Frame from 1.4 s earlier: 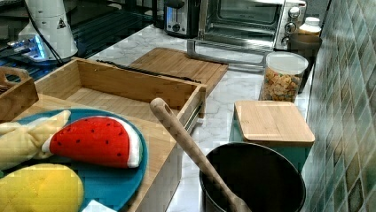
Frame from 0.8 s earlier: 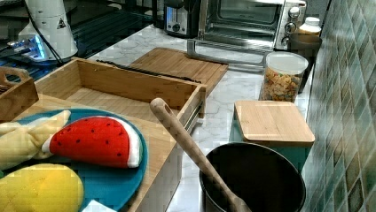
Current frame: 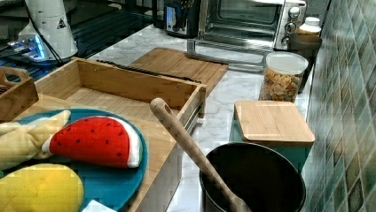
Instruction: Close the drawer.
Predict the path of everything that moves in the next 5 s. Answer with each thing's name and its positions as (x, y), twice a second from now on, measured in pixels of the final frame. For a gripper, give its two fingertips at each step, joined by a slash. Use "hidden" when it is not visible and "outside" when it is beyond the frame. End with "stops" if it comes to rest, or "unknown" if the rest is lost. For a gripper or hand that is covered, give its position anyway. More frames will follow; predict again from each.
wooden drawer with black handle: (122, 100) (122, 100) (122, 100) (122, 100) (121, 100) (113, 109) (100, 124) (88, 138) (81, 146) stops
black robot gripper: (181, 29)/(184, 28) (182, 42)/(184, 41) (182, 55)/(185, 54) (166, 69)/(169, 67) (152, 77)/(155, 75) (141, 85)/(144, 83) (130, 97)/(133, 95) (118, 110)/(122, 108) (112, 118)/(116, 115) stops

